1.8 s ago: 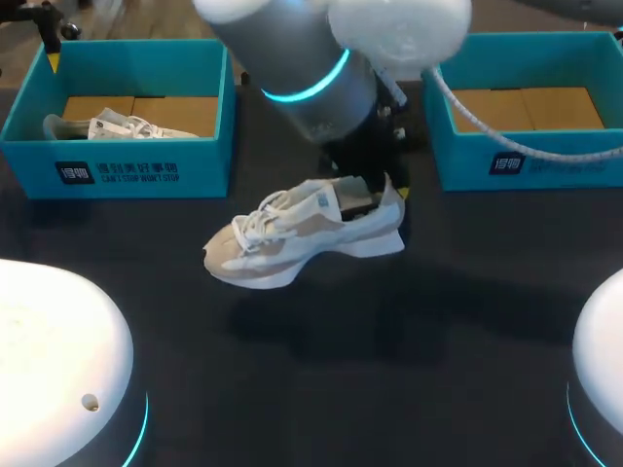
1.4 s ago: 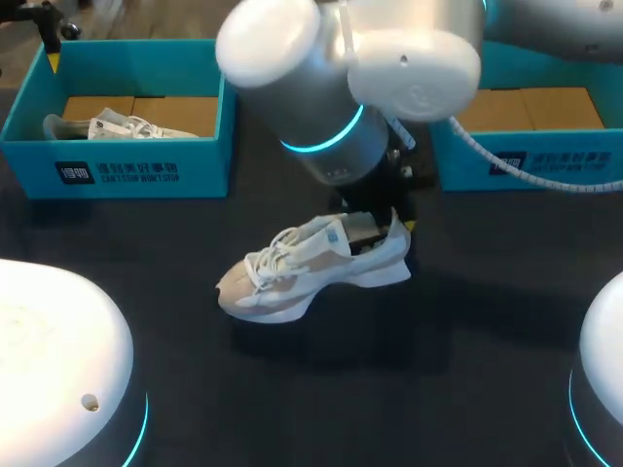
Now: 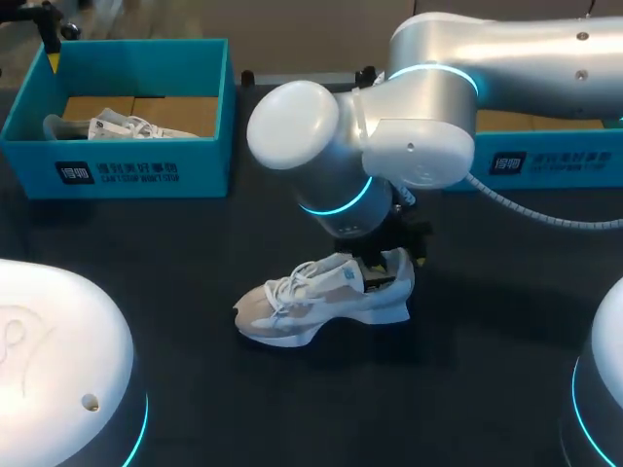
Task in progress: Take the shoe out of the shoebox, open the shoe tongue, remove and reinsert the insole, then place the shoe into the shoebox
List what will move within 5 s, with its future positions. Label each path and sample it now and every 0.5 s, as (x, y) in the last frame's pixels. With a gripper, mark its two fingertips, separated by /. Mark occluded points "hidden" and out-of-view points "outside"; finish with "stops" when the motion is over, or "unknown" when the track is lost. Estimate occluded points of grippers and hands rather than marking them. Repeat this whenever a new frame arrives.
robot's right gripper: (389, 267)/(417, 262) (361, 242)/(416, 235) (379, 232)/(437, 220) (383, 237)/(438, 220) (384, 250)/(431, 213) (396, 249)/(436, 206) (399, 248)/(439, 205) (389, 248)/(419, 201) (403, 250)/(424, 202) (406, 251)/(427, 202) (404, 256)/(422, 206)

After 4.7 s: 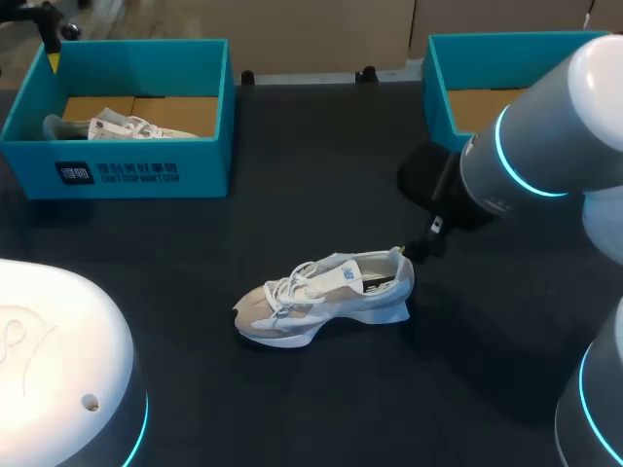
robot's right gripper: (407, 252)/(427, 203) (410, 261)/(422, 211) (420, 264)/(430, 215) (423, 265)/(432, 217) (432, 278)/(429, 228) (442, 282)/(435, 233) (440, 292)/(433, 244) (440, 292)/(434, 245) (451, 309)/(447, 263) stops

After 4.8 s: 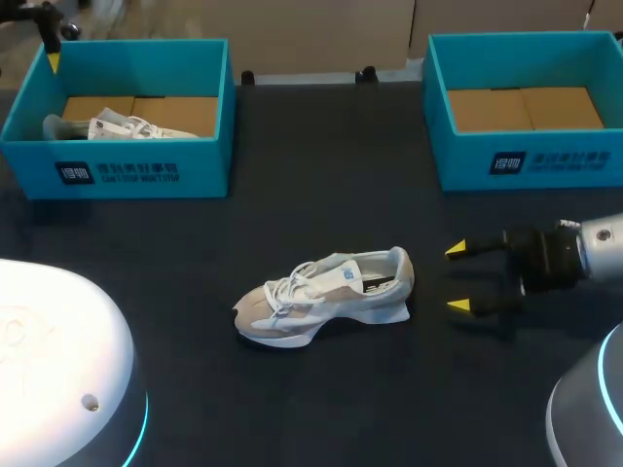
robot's left gripper: (51, 69)/outside (51, 69)/outside (51, 69)/outside (51, 69)/outside (51, 69)/outside (51, 69)/outside (51, 69)/outside (51, 69)/outside (51, 69)/outside (70, 64)/(16, 74) (86, 72)/(42, 93)
robot's right gripper: (449, 304)/(448, 260) (445, 304)/(442, 260) (419, 299)/(413, 256) (399, 302)/(388, 260) (385, 309)/(376, 267) (376, 309)/(369, 271) (380, 304)/(377, 267) (384, 308)/(383, 271) stops

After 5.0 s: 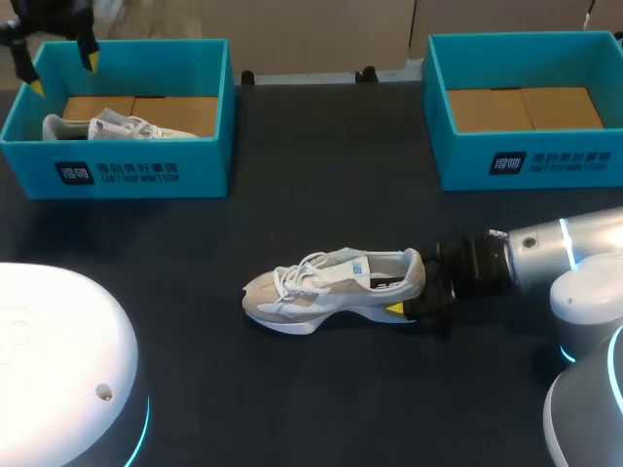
robot's left gripper: (86, 72)/(42, 93) (94, 75)/(59, 101) (98, 80)/(73, 107) (112, 93)/(114, 122) (122, 115)/(152, 135) (124, 132)/(166, 140) (131, 145)/(178, 149) (161, 167)/(214, 165) (210, 185)/(264, 184) (256, 217)/(310, 216) (288, 243)/(343, 245)

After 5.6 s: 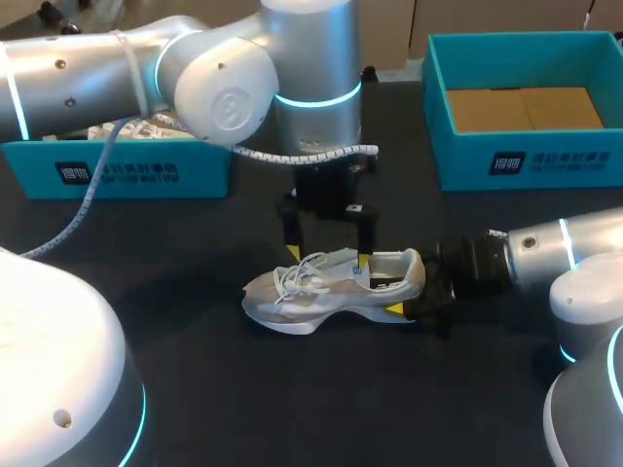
robot's left gripper: (305, 257)/(359, 263) (307, 254)/(361, 256) (322, 255)/(376, 261) (327, 262)/(379, 270) (322, 273)/(374, 280) (316, 279)/(366, 286) (304, 272)/(345, 277) (304, 267)/(307, 267) (276, 258)/(279, 258) (257, 274)/(260, 274) (253, 291)/(256, 291)

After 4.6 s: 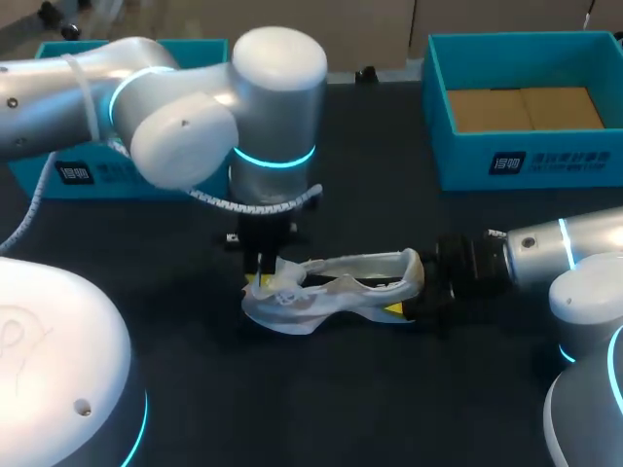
robot's left gripper: (255, 279)/(258, 279) (251, 293)/(256, 293) (222, 288)/(265, 285) (228, 253)/(280, 255) (262, 216)/(305, 237) (313, 207)/(338, 243) (361, 228)/(362, 255) (374, 265)/(374, 266) (373, 272)/(373, 272) (373, 271)/(373, 271) (366, 284)/(366, 285)

